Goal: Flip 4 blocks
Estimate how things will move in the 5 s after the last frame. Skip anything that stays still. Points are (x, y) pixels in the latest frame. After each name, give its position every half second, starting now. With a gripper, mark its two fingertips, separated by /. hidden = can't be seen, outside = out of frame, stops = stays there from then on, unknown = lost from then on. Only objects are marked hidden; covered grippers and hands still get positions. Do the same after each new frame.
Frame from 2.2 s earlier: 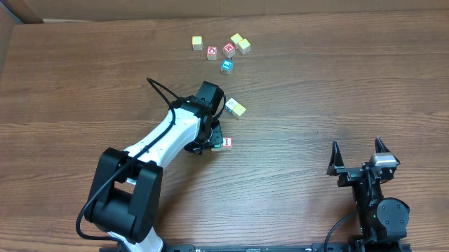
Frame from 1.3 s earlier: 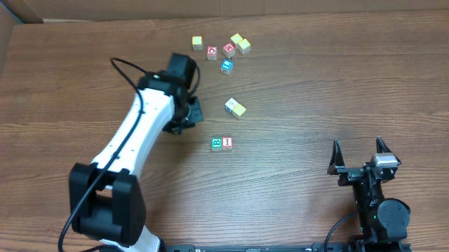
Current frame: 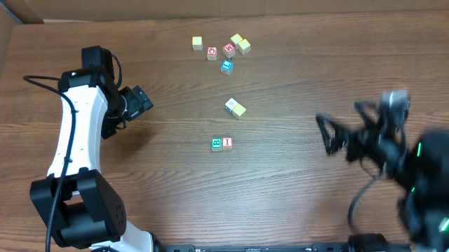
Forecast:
robot's right gripper: (317, 115)/(353, 101) (296, 52)/(320, 56) (249, 102)/(249, 102) (232, 118)/(232, 118) (239, 87)/(243, 87) (229, 81)/(258, 81) (223, 93)/(245, 92) (224, 98)/(240, 98) (225, 95)/(236, 95) (218, 69)/(226, 69) (233, 56)/(259, 58)

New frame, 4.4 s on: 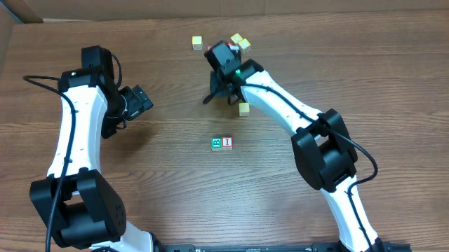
yellow block: (244, 109) (245, 112) (246, 114) (248, 117) (247, 118) (247, 118) (250, 116) (250, 123) (247, 137) (247, 141) (247, 144)
robot's right gripper: (221, 80)/(227, 80) (234, 52)/(256, 54) (241, 92)/(264, 92) (243, 109)/(259, 109) (239, 113)/(258, 113) (240, 119)/(253, 120) (247, 116)/(253, 117) (252, 116)/(259, 117) (244, 137)/(251, 137) (245, 142)/(252, 143) (242, 142)/(253, 142)

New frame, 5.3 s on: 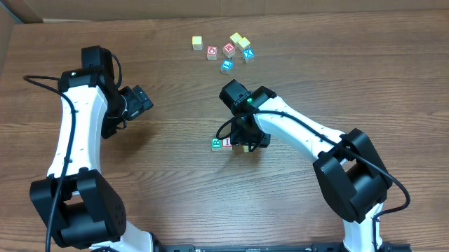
yellow block: (248, 145) (248, 145) (247, 145) (241, 145) (237, 144) (235, 144) hidden hidden hidden hidden (234, 143)
robot's right gripper: (239, 141)/(256, 142) (266, 134)/(269, 135) (259, 145)/(259, 145) (247, 147)/(247, 147) (242, 143)/(246, 143) (250, 145)/(252, 145) (239, 157)/(239, 157) (240, 153)/(240, 153) (236, 153)/(236, 153) (233, 155)/(234, 155) (248, 137)/(249, 137)

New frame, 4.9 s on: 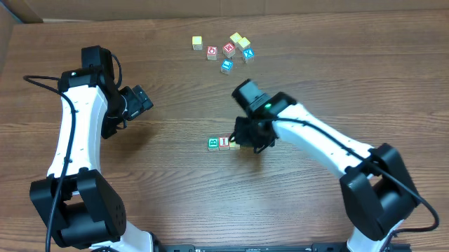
robot's right gripper: (244, 142)/(245, 142) (245, 139)/(246, 139) (245, 142)/(245, 142) (243, 143)/(243, 143) (242, 143)/(242, 143) (247, 140)/(256, 142) (250, 36)/(279, 42) (224, 51)/(251, 53) (209, 69)/(236, 68) (212, 66)/(237, 68) (227, 67)/(238, 69)

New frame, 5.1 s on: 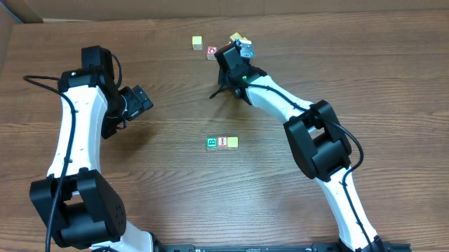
robot's right gripper: (229, 67)/(240, 69) (229, 35)/(263, 40) (223, 50)/(254, 53) (223, 61)/(244, 62) (229, 66)/(244, 67) (236, 67)/(243, 67) (257, 63)/(267, 64) (255, 118)/(264, 118) (248, 136)/(256, 136) (250, 142)/(263, 143) (251, 139)/(270, 140)

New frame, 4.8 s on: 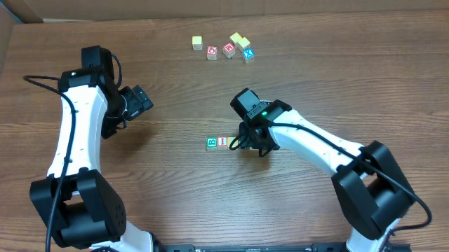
blue letter block: hidden hidden (255, 142) (251, 142) (241, 142) stops
robot's left gripper: (119, 130)/(147, 109) (119, 130)/(147, 109) (119, 130)/(147, 109) (119, 130)/(147, 109) (119, 130)/(147, 109) (119, 130)/(147, 109) (118, 122)/(146, 102) (163, 129)/(164, 129) (192, 146)/(192, 146) (195, 148)/(196, 148) (197, 146)/(197, 146)
robot's right gripper: (247, 141)/(266, 141) (270, 135)/(273, 136) (268, 144)/(268, 144) (258, 142)/(259, 142) (249, 141)/(252, 141) (254, 142)/(257, 143) (269, 140)/(269, 140) (270, 142)/(271, 142) (263, 137)/(263, 137) (259, 137)/(259, 137) (257, 141)/(257, 141)

